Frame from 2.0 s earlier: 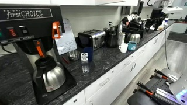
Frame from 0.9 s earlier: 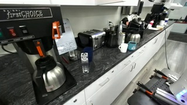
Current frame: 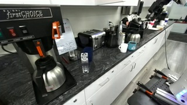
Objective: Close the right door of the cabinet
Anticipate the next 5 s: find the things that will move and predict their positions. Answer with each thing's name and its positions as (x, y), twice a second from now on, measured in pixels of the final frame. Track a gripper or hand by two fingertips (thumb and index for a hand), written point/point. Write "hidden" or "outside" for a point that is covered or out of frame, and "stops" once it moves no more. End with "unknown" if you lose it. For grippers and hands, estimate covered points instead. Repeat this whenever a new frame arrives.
black robot gripper: (146, 18)/(152, 20) (143, 10)/(146, 8) (140, 8)/(143, 8) outside outside outside outside outside outside outside outside

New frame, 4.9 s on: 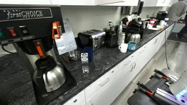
white cabinet door: (109, 2) (109, 2) (109, 2) (109, 2) (108, 2) (104, 2) (100, 2) (92, 2) (84, 2) (80, 2) (77, 2)
human hand on the left: outside outside outside outside outside outside (160, 16)/(159, 16) (169, 19)/(167, 20) (175, 21)/(174, 22) outside outside
human hand on the right: outside outside outside outside outside outside outside outside (174, 23)/(172, 24) (174, 26)/(173, 28) (176, 28)/(176, 29)

